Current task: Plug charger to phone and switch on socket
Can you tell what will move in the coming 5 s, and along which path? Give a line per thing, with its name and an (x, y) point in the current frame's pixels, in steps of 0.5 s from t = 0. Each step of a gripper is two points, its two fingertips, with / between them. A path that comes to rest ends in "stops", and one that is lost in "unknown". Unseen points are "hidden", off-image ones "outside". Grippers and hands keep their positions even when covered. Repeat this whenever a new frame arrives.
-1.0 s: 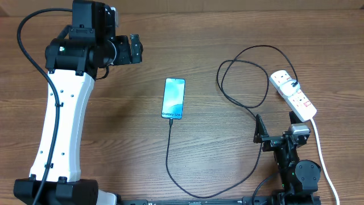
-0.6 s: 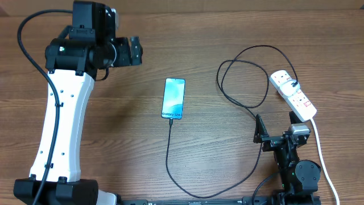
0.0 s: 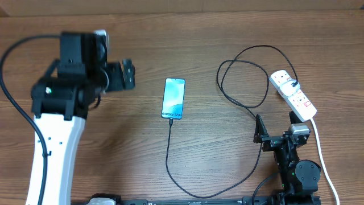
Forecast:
robot's left gripper: (99, 78)/(132, 75) (101, 107)/(132, 104) (99, 118)/(130, 116) (104, 118)/(134, 119) (103, 117)/(133, 120) (88, 119)/(120, 117) (80, 122)/(113, 117) (82, 123)/(113, 118) (83, 123)/(115, 118) stops

